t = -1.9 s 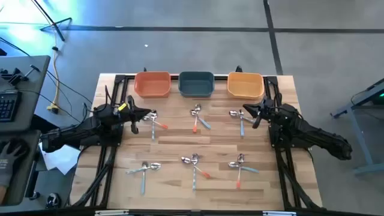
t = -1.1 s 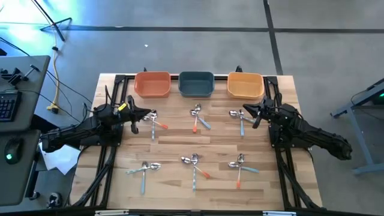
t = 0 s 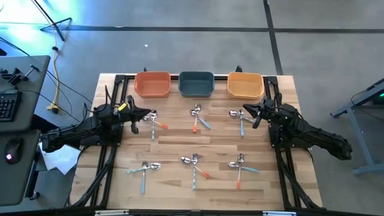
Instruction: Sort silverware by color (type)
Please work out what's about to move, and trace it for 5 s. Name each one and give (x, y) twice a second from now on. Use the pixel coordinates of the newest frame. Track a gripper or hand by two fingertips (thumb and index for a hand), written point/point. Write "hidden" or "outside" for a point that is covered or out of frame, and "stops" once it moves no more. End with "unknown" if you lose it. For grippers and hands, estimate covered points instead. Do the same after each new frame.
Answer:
robot's right gripper: (243, 105)/(243, 105) (244, 104)/(244, 104) (249, 97)/(249, 97) (248, 95)/(248, 95) (225, 101)/(225, 101) (232, 108)/(235, 105) (237, 114)/(239, 109) (236, 116)/(239, 110) (234, 115)/(236, 110) (234, 113)/(235, 111) (230, 112)/(230, 111)

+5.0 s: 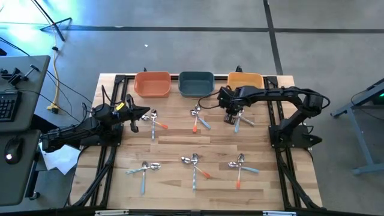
grey-handled spoon: (240, 117) (240, 117) (238, 117) (238, 117) (239, 117) (239, 118) (240, 116) (228, 103) (208, 86) (198, 81) (198, 83)
robot's right gripper: (230, 112)/(230, 111) (237, 114)/(240, 109) (235, 114)/(236, 111) (235, 115)/(238, 109) (233, 121)/(234, 114) (231, 119)/(232, 115) (233, 115)/(233, 115) (221, 105)/(221, 105) (196, 78)/(196, 78) (192, 77)/(192, 77) (191, 79)/(191, 79)

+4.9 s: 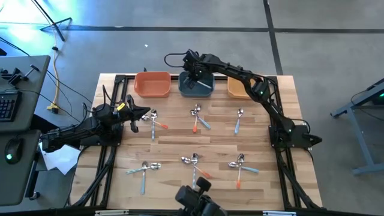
grey-handled spoon: (198, 82) (196, 88) stops
robot's left gripper: (150, 109)/(150, 109) (150, 109)/(150, 109) (150, 107)/(150, 107) (152, 112)/(152, 112) (153, 119)/(153, 119) (153, 119)/(153, 119) (157, 115)/(157, 119) (162, 120)/(162, 123) (162, 121)/(161, 127) (159, 119)/(157, 125) (158, 122)/(158, 122)
robot's right gripper: (192, 78)/(192, 78) (191, 81)/(191, 80) (194, 79)/(195, 78) (186, 83)/(186, 83) (211, 92)/(211, 92) (216, 95)/(216, 95) (216, 95)/(216, 95) (216, 100)/(216, 100) stops

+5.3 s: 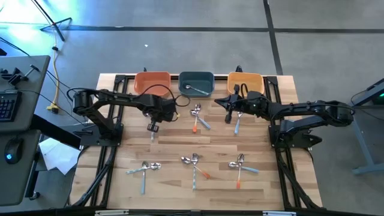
orange-handled spoon: (155, 116) (156, 92) (152, 79) (154, 82) (154, 85) stops
hand on the left: outside outside (127, 209)/(130, 196) (133, 206)/(134, 193) (135, 206)/(135, 191) outside outside outside outside outside outside
robot's left gripper: (160, 117)/(160, 117) (161, 93)/(161, 94) (154, 83)/(154, 83) (155, 87)/(155, 87) (155, 84)/(155, 87) (162, 82)/(162, 83) (163, 85)/(163, 85) (162, 97)/(162, 97) (159, 102)/(159, 102) stops
robot's right gripper: (215, 101)/(215, 101) (215, 101)/(215, 101) (215, 101)/(215, 101) (215, 99)/(215, 99) (215, 98)/(215, 98) (216, 98)/(216, 98) (211, 106)/(212, 105) (205, 117)/(207, 112) (200, 119)/(204, 114) (200, 118)/(203, 115) (203, 119)/(204, 118)

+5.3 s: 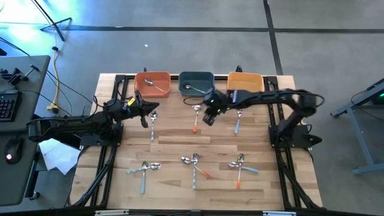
blue-handled spoon: (205, 113) (237, 90) (246, 86) (245, 89) (245, 90) (245, 90) hidden hidden hidden hidden hidden
robot's left gripper: (159, 104)/(159, 104) (159, 104)/(159, 104) (159, 104)/(159, 104) (159, 104)/(159, 104) (160, 106)/(160, 106) (161, 111)/(161, 111) (161, 121)/(161, 121) (155, 133)/(155, 133) (150, 150)/(151, 153) (148, 161)/(150, 167) (149, 163)/(150, 169)
robot's right gripper: (207, 111)/(207, 110) (241, 86)/(241, 86) (245, 87)/(245, 87) (242, 90)/(243, 88) (239, 81)/(240, 79) (217, 91)/(217, 91) (213, 101)/(213, 100) (214, 98)/(214, 98) (217, 90)/(217, 90) (220, 85)/(220, 85) (220, 84)/(221, 84)

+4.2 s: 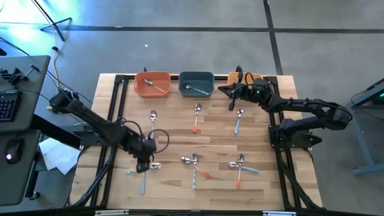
grey-handled spoon: (145, 169) (145, 169) (145, 169) (145, 169) (144, 168) (146, 165) (156, 149) (175, 108) (185, 95) (196, 82) (197, 83)
robot's left gripper: (149, 157)/(150, 162) (146, 164)/(148, 169) (149, 164)/(150, 168) (150, 163)/(151, 167) (149, 161)/(150, 165) (151, 163)/(151, 163) (162, 146)/(162, 146) (180, 103)/(180, 103) (194, 84)/(194, 84) (199, 82)/(199, 82) (200, 83)/(200, 83)

